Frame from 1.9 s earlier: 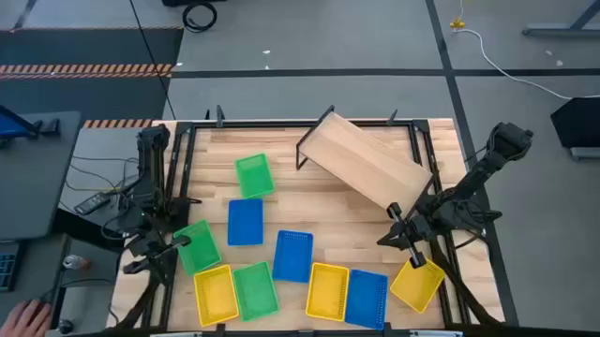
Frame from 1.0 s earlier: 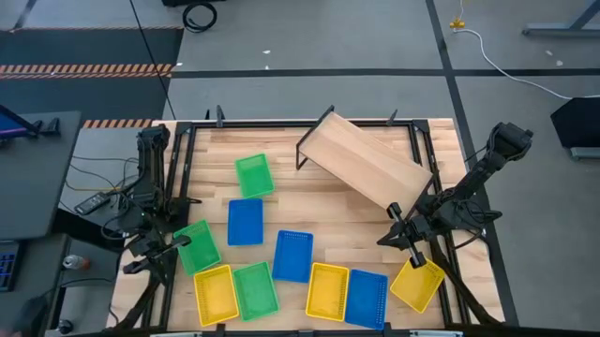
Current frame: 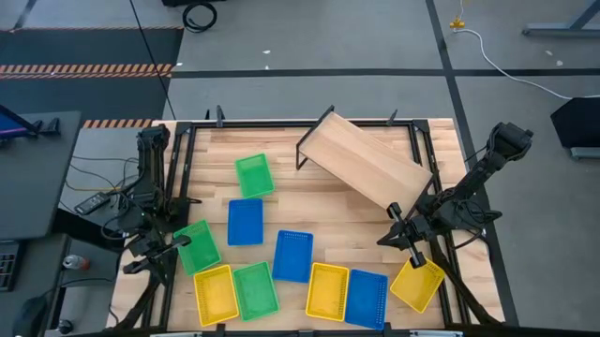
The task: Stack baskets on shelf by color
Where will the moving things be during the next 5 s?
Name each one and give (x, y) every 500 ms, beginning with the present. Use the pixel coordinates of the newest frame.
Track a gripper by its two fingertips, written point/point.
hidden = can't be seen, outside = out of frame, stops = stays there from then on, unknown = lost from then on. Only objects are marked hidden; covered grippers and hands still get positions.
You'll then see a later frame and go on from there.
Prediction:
yellow plastic basket: (328, 291) (328, 291) (328, 291) (328, 291) (328, 291) (328, 291) (328, 291) (328, 291) (329, 285) (334, 254) (333, 254)
robot's left gripper: (170, 283)/(164, 286) (170, 283)/(165, 286) (165, 282)/(159, 285) (147, 274)/(142, 279) (180, 219)/(178, 226) (200, 190)/(201, 199) (232, 200)/(233, 209) (258, 209)/(258, 217) (266, 214)/(265, 223) stops
robot's right gripper: (377, 244)/(377, 243) (377, 244)/(377, 243) (377, 242)/(377, 242) (378, 240)/(377, 239) (380, 230)/(379, 229) (352, 229)/(352, 225) (343, 251)/(343, 245) (336, 275)/(336, 262) (334, 257)/(336, 241) (342, 241)/(346, 226) (329, 283)/(332, 267)

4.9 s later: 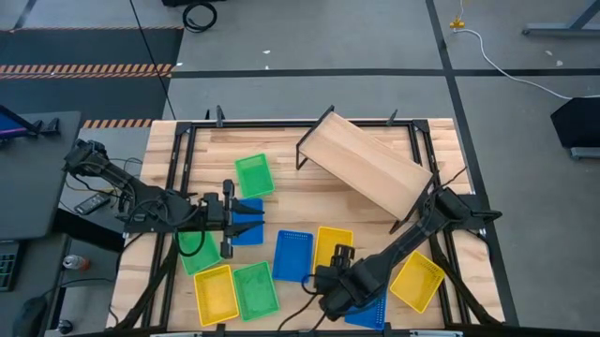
yellow plastic basket: (333, 254) (333, 254) (334, 248) (338, 222) (346, 200) (369, 194) (391, 189) (404, 187) (400, 190) (394, 185) (395, 185)
robot's right gripper: (327, 286)/(330, 269) (334, 280)/(338, 265) (336, 271)/(336, 270) (340, 243)/(340, 243) (342, 225)/(342, 225) (377, 210)/(377, 210) (397, 207)/(397, 207) (396, 210)/(398, 207) (378, 221)/(381, 214) (391, 210)/(395, 203) (393, 210)/(396, 207)

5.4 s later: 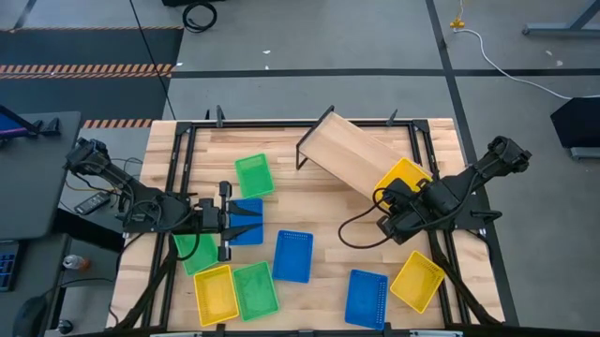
robot's right gripper: (393, 208)/(395, 207) (394, 211)/(397, 208) (393, 212)/(397, 206) (360, 219)/(362, 212) (311, 265)/(311, 257) (301, 289)/(300, 281) (301, 289)/(300, 280) (301, 285)/(300, 276) (299, 282)/(298, 272) (300, 289)/(300, 273) (303, 284)/(302, 272)

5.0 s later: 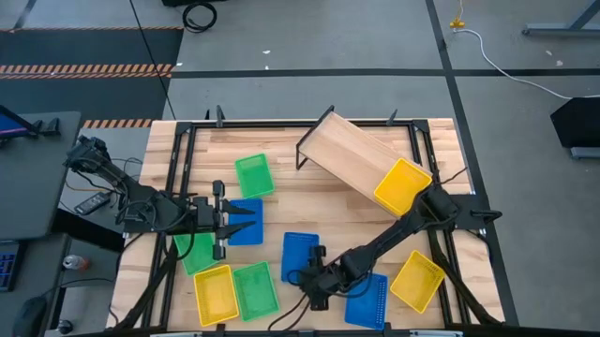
blue plastic basket: (300, 257) (304, 241) (314, 213) (339, 178) (364, 166) stops
robot's left gripper: (257, 213)/(257, 222) (257, 213)/(257, 222) (257, 213)/(257, 222) (257, 213)/(257, 222) (257, 213)/(257, 222) (257, 213)/(257, 222) (257, 213)/(257, 222) (256, 212)/(257, 221) (255, 210)/(256, 218) (261, 195)/(263, 202) (258, 184)/(263, 194)
robot's right gripper: (303, 284)/(302, 272) (309, 262)/(309, 261) (319, 222)/(319, 221) (342, 185)/(343, 185) (366, 174)/(366, 174) (362, 175)/(365, 171) (358, 181)/(361, 174) (348, 197)/(351, 190) (321, 247)/(322, 239) (319, 262)/(319, 255) (319, 261)/(318, 254)

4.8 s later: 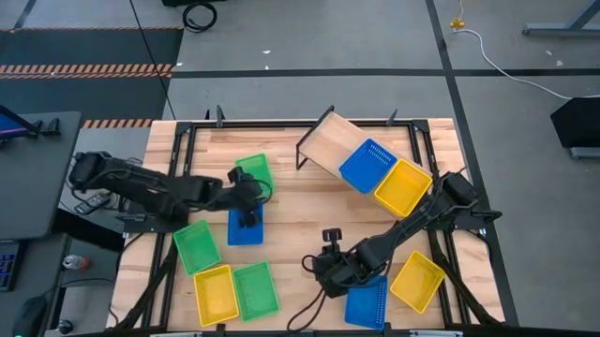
green plastic basket: (254, 176) (254, 176) (254, 175) (256, 166) (279, 129) (307, 119) (321, 131) (325, 136) (328, 138) (331, 139) (333, 139)
robot's left gripper: (262, 190)/(265, 197) (259, 183)/(265, 194) (261, 188)/(263, 197) (263, 181)/(263, 181) (274, 151)/(274, 152) (305, 149)/(304, 150) (311, 158)/(310, 158) (312, 158)/(312, 158) (316, 160)/(316, 160) (320, 158)/(320, 159) (322, 154)/(319, 158)
robot's right gripper: (321, 263)/(320, 256) (323, 256)/(321, 250) (324, 251)/(323, 245) (325, 252)/(323, 245) (325, 252)/(324, 245) (323, 251)/(322, 244) (326, 254)/(326, 247) (331, 258)/(331, 251) (355, 239)/(357, 231) (370, 236)/(372, 228) (372, 238)/(374, 230)

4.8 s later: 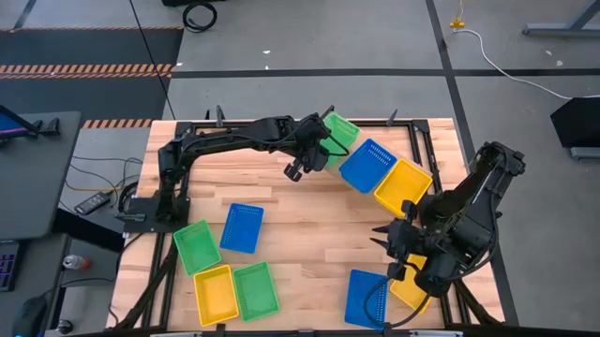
blue plastic basket: (242, 227) (242, 227) (242, 227) (242, 227) (242, 227) (242, 227) (242, 227) (241, 229) (257, 239) (283, 252) (292, 235)
robot's left gripper: (321, 157)/(319, 159) (323, 150)/(320, 156) (320, 147)/(317, 153) (307, 148)/(306, 160) (263, 198)/(262, 210) (242, 229)/(240, 241) (235, 242)/(233, 254) (240, 248)/(237, 256) (243, 254)/(243, 255) (266, 266)/(266, 267) (277, 247)/(276, 248)
robot's right gripper: (372, 238)/(374, 230) (372, 239)/(374, 231) (372, 239)/(374, 231) (372, 238)/(374, 230) (372, 244)/(373, 236) (369, 248)/(370, 240) (363, 253)/(365, 245) (360, 255)/(361, 247) (355, 247)/(358, 239) (325, 258)/(324, 250) (308, 235)/(310, 227)

